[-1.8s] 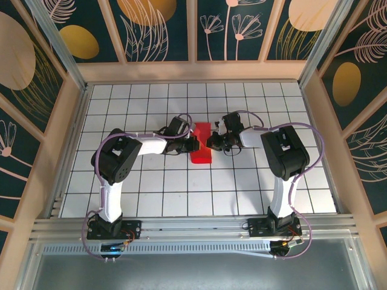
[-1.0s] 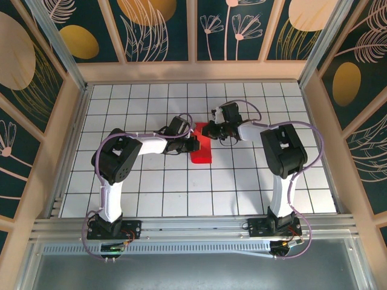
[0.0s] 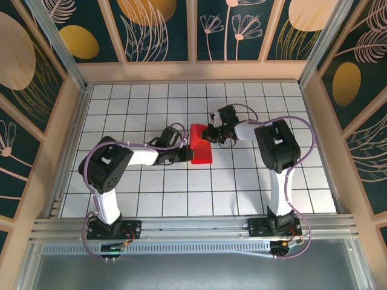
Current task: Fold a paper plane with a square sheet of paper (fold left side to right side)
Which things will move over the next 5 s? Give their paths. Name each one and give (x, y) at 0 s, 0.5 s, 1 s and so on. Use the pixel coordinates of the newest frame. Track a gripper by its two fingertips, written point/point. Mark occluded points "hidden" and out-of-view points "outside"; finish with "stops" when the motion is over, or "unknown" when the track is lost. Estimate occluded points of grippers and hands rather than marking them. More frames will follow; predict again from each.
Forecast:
robot's left gripper: (192, 156)/(192, 156) (188, 160)/(188, 160) (195, 151)/(195, 151) (197, 157)/(197, 157) (193, 163)/(193, 163) (192, 148)/(192, 148) (197, 144)/(197, 144) (198, 146)/(198, 146) stops
robot's right gripper: (202, 139)/(202, 139) (202, 139)/(202, 139) (202, 139)/(202, 139) (202, 139)/(202, 139) (202, 139)/(202, 139) (202, 139)/(202, 139) (202, 139)/(202, 139) (202, 137)/(202, 138) (206, 130)/(206, 130) (202, 153)/(203, 153) (205, 156)/(205, 156)

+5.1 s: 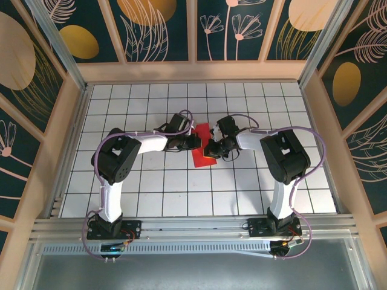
robot's left gripper: (200, 145)/(200, 145) (197, 143)/(197, 143) (196, 144)/(196, 144) (196, 143)/(196, 143) (195, 137)/(195, 137) (195, 132)/(195, 132) (194, 126)/(194, 126) (193, 121)/(193, 121) (186, 119)/(186, 119) (189, 134)/(189, 134) (197, 140)/(197, 140)

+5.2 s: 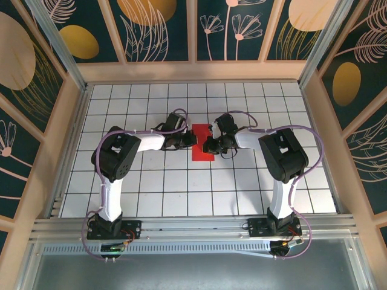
robot's left gripper: (196, 142)/(196, 142) (195, 143)/(195, 143) (195, 143)/(195, 143) (195, 143)/(195, 143) (195, 143)/(195, 143) (195, 143)/(195, 143) (195, 143)/(195, 143) (195, 143)/(196, 143) (189, 139)/(197, 138) (190, 145)/(199, 148) (207, 152)/(217, 159)
robot's right gripper: (204, 152)/(204, 152) (202, 143)/(207, 144) (214, 153)/(220, 156) (210, 154)/(216, 157) (209, 154)/(214, 157) (207, 149)/(212, 152) (208, 139)/(212, 142) (209, 139)/(211, 141) stops

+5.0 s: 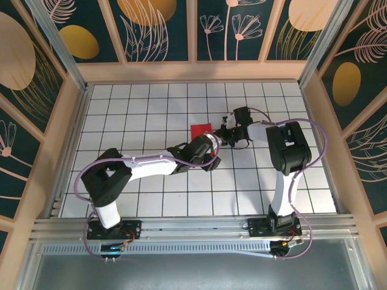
robot's left gripper: (207, 152)/(217, 159) (207, 152)/(217, 161) (206, 153)/(211, 158) (208, 155)/(208, 155) (209, 155)/(209, 155) (208, 150)/(208, 150) (211, 151)/(211, 151) (209, 151)/(209, 151) (205, 150)/(205, 150) (202, 151)/(202, 151) (200, 151)/(200, 151)
robot's right gripper: (211, 141)/(211, 141) (211, 141)/(211, 141) (211, 141)/(211, 141) (211, 141)/(211, 141) (220, 127)/(224, 130) (226, 146)/(226, 146) (216, 154)/(216, 154) (217, 157)/(217, 157) stops

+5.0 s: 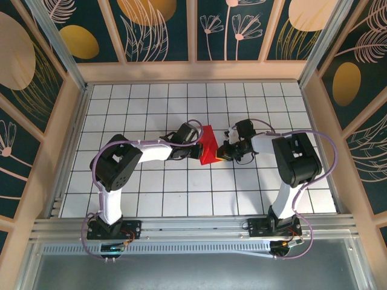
robot's right gripper: (216, 157)/(216, 158) (216, 157)/(216, 157) (216, 157)/(216, 157) (216, 157)/(216, 157) (216, 157)/(216, 157) (215, 157)/(215, 157) (212, 147)/(212, 147) (206, 147)/(206, 147) (207, 148)/(207, 148) stops

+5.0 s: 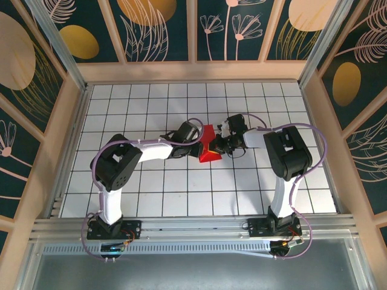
robot's left gripper: (197, 148)/(200, 149) (200, 141)/(201, 142) (205, 155)/(205, 155) (204, 158)/(204, 158) stops
robot's right gripper: (208, 150)/(209, 150) (208, 150)/(209, 150) (208, 150)/(209, 150) (208, 150)/(209, 150) (208, 150)/(209, 150) (208, 150)/(208, 150) (204, 150)/(204, 150) (205, 151)/(206, 151) (209, 147)/(209, 147) (217, 141)/(217, 141) (222, 135)/(222, 135)

